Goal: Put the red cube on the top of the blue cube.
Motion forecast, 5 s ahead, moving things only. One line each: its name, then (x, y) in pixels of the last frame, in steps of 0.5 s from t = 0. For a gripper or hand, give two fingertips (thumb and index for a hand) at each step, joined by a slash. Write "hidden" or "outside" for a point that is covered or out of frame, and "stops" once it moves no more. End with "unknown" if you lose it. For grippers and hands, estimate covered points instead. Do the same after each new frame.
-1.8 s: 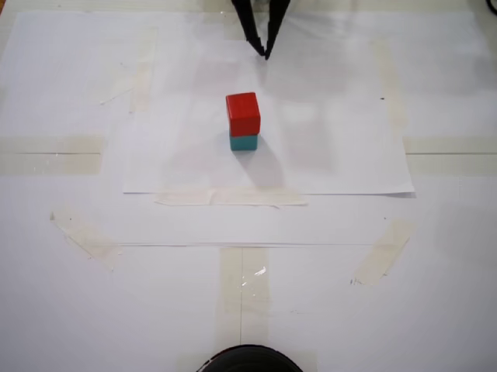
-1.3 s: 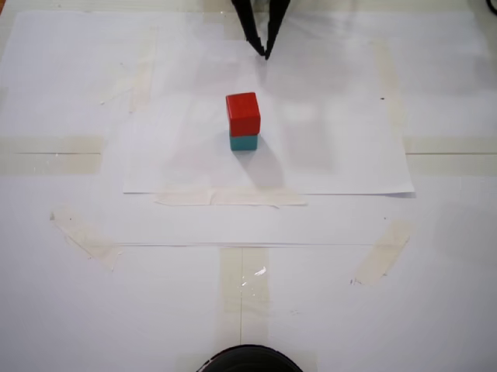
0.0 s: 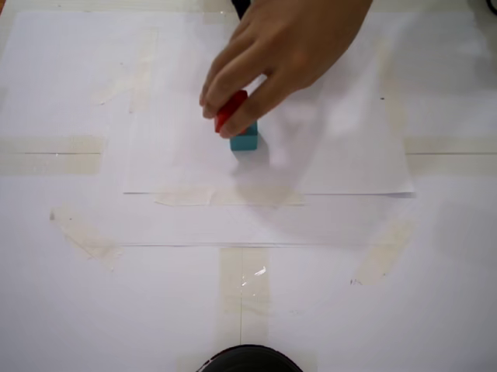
red cube: (231, 112) (217, 113) (278, 136) (264, 105) stops
blue cube: (244, 133) (245, 133) (329, 145) (339, 141) stops
black robot gripper: (263, 55)/(267, 59) (263, 55)/(267, 59) (263, 55)/(267, 59) (263, 55)/(267, 59) (263, 55)/(267, 59) (258, 55)/(262, 59) (249, 19)/(254, 23) outside (266, 12)/(270, 17) (269, 33)/(273, 34) (268, 51)/(271, 50)
human hand: (262, 84)/(224, 134) (258, 143)/(207, 134) (356, 150)/(313, 157) (394, 14)/(363, 9) outside outside outside outside outside outside outside

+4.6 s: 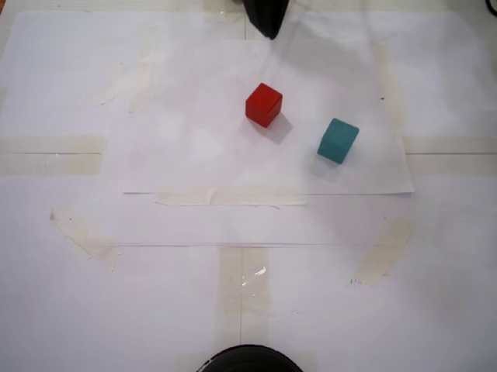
red cube: (264, 105) (264, 105) (264, 105) (264, 105) (264, 105) (264, 105) (265, 105) (268, 102) (271, 99) (277, 92) (283, 85)
black robot gripper: (270, 38)/(273, 38) (265, 60)/(272, 55) (251, 100)/(275, 73) (244, 116)/(277, 80) (247, 123)/(277, 87) (250, 127)/(277, 92) (250, 124)/(274, 94) (255, 120)/(274, 95) (259, 117)/(276, 93) (266, 111)/(283, 87) (272, 105)/(290, 80)

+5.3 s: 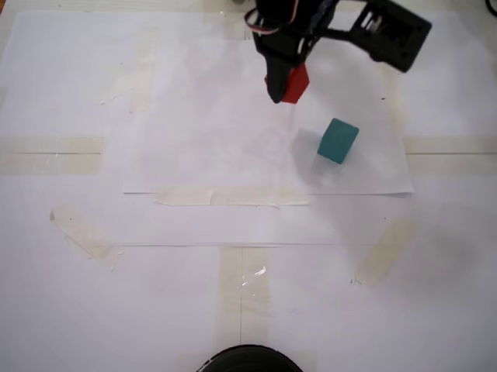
red cube: (287, 81) (308, 88) (329, 95) (346, 102) (346, 107) (347, 113) (346, 120) (344, 128) stops
black robot gripper: (276, 102)/(294, 76) (298, 110)/(314, 83) (319, 118)/(335, 89) (336, 125)/(352, 96) (336, 130)/(352, 101) (337, 135)/(353, 106) (336, 141)/(352, 112) (331, 149)/(348, 120) (324, 163)/(347, 122) (319, 166)/(349, 120) (328, 162)/(358, 113)

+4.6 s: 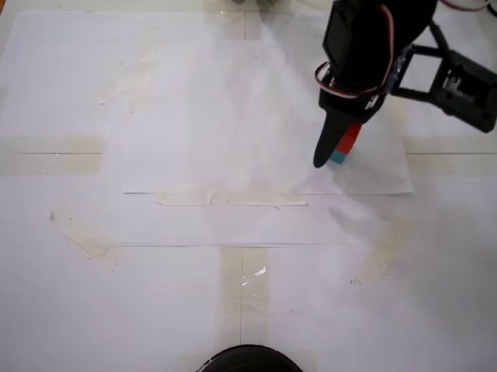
red cube: (343, 129) (343, 129) (343, 129) (343, 129) (343, 129) (343, 129) (336, 125) (308, 109) hidden (245, 84) (245, 84)
blue cube: (339, 141) (339, 141) (339, 141) (339, 141) (339, 141) (339, 141) (337, 140) (320, 135) (275, 120) (232, 106) (232, 106)
black robot gripper: (318, 167)/(349, 119) (330, 161)/(360, 112) (333, 137)/(365, 89) (356, 65)/(398, 29) outside outside (259, 34)/(263, 38) (263, 43)/(267, 47) (265, 44)/(269, 48) (265, 46)/(269, 50) (271, 46)/(275, 50)
human hand: outside outside outside outside outside outside outside (324, 118)/(292, 123) (311, 109)/(294, 139) outside (404, 23)/(367, 56)

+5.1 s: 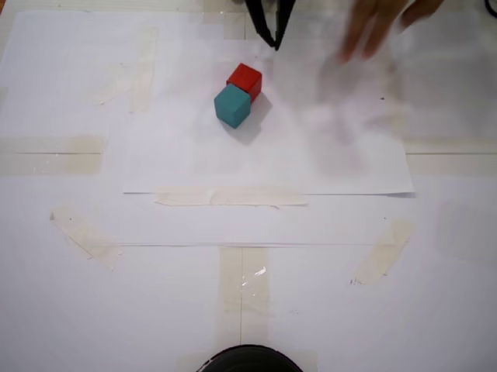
black robot gripper: (273, 46)/(276, 50) (262, 9)/(267, 14) outside outside outside (257, 45)/(264, 50) (245, 50)/(260, 54) (235, 62)/(261, 68) (226, 73)/(262, 83) (222, 81)/(263, 93) (226, 84)/(261, 96)

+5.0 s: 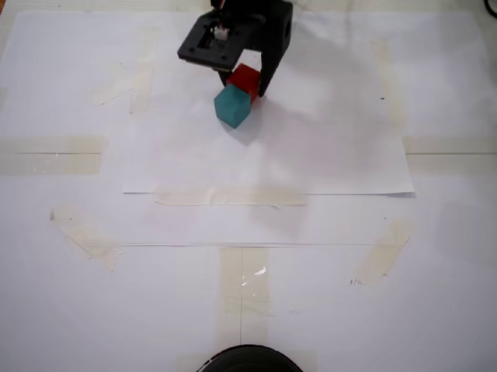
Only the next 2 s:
red cube: (243, 84) (245, 85) (245, 77) (245, 66) (245, 57)
black robot gripper: (226, 84)/(261, 96) (229, 86)/(260, 97) (230, 79)/(261, 90) (229, 69)/(262, 80) (229, 62)/(262, 73)

